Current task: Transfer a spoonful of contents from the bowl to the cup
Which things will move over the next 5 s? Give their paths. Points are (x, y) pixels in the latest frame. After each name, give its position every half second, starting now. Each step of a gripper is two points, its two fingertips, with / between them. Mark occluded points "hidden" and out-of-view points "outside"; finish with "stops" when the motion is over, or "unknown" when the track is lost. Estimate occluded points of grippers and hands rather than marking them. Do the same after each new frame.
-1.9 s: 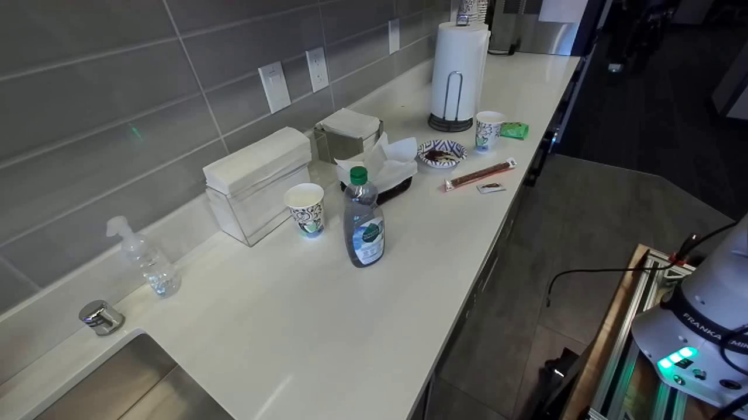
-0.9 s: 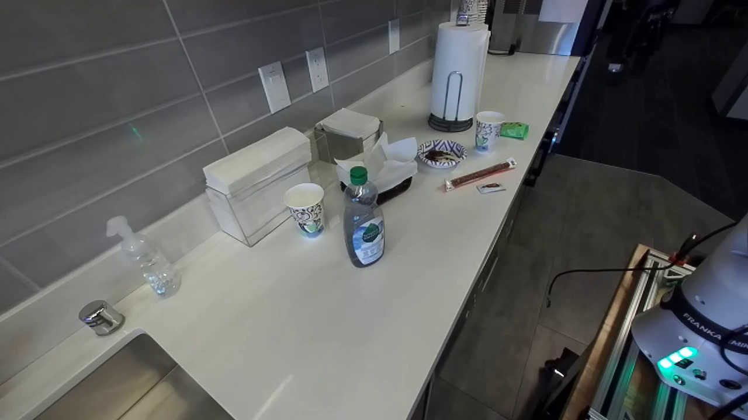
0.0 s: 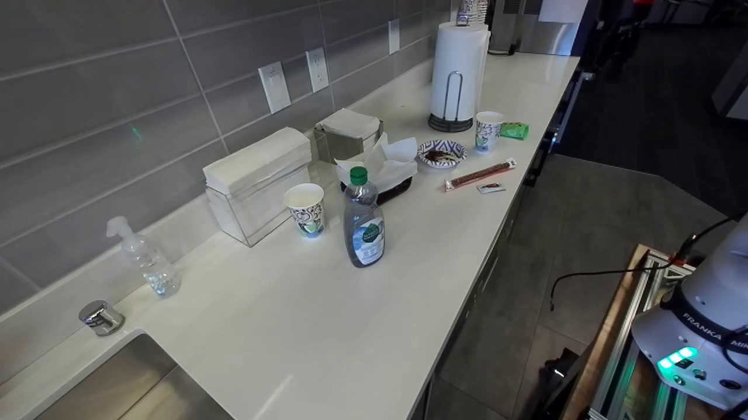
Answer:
gripper: (610, 83)/(588, 93) (560, 96)/(537, 105) (519, 111)/(495, 120) (494, 120)/(470, 128) (480, 129)/(456, 137) (477, 131)/(454, 140) (473, 133)/(450, 141) (461, 145)/(447, 150) (457, 148)/(443, 154) (454, 155)/(442, 160) (451, 158)/(442, 161)

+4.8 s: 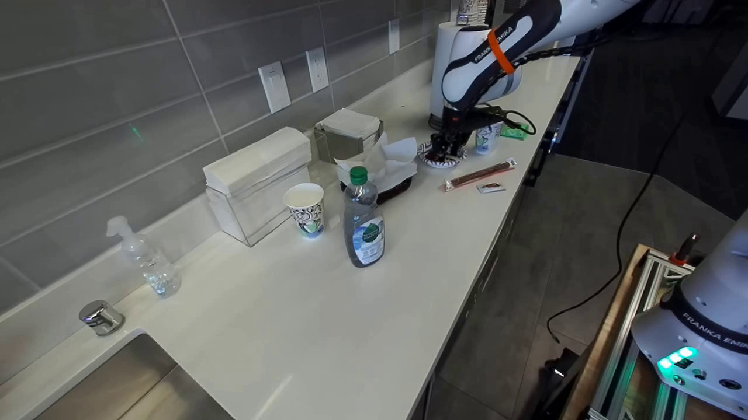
gripper: (452, 158)/(442, 162) (448, 157)/(443, 159) (446, 157)/(443, 158) (444, 158)/(440, 159) (443, 160)/(439, 160) (446, 157)/(443, 157) (450, 153)/(446, 153) (448, 155)/(445, 155) (447, 154)/(443, 155) (449, 150)/(445, 150) (453, 138)/(449, 139)

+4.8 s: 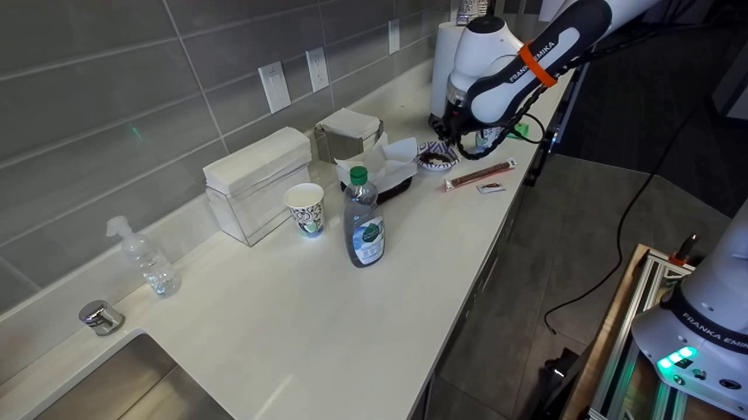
plastic spoon: (448, 147) (456, 136) (470, 121) (481, 115) (488, 113) stops
gripper: (451, 144)/(447, 145) (458, 132)/(454, 133) (473, 116)/(469, 117) (483, 112)/(479, 112) (494, 112)/(489, 112) (497, 110)/(492, 109) (494, 110)/(489, 109) (489, 114)/(485, 113) stops

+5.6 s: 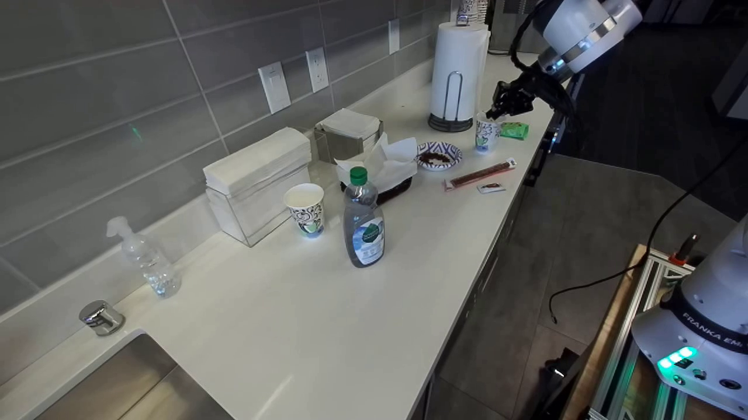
plastic spoon: (490, 117) (492, 118) (497, 116) (501, 114) (506, 112) (505, 112) (503, 111) (499, 109) (488, 110) (469, 121) (455, 143)
gripper: (491, 119)/(488, 117) (492, 120)/(489, 118) (499, 118)/(497, 116) (504, 114)/(502, 112) (505, 114)/(503, 111) (504, 115)/(502, 112) (505, 115)/(503, 112) (500, 112)/(497, 110) (493, 108)/(489, 106) (470, 120)/(467, 120) (458, 142)/(455, 143)

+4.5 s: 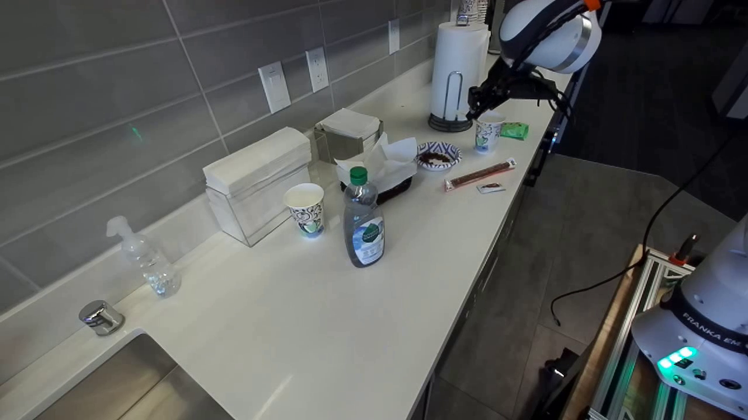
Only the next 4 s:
plastic spoon: (470, 119) (455, 142) (446, 154) (444, 155) stops
gripper: (472, 119)/(468, 119) (458, 141)/(455, 142) (452, 150)/(449, 151) (444, 151)/(441, 153) (438, 156)/(435, 158) (443, 152)/(429, 160) (469, 136)/(447, 147) (497, 127)/(473, 138) (515, 113)/(493, 124)

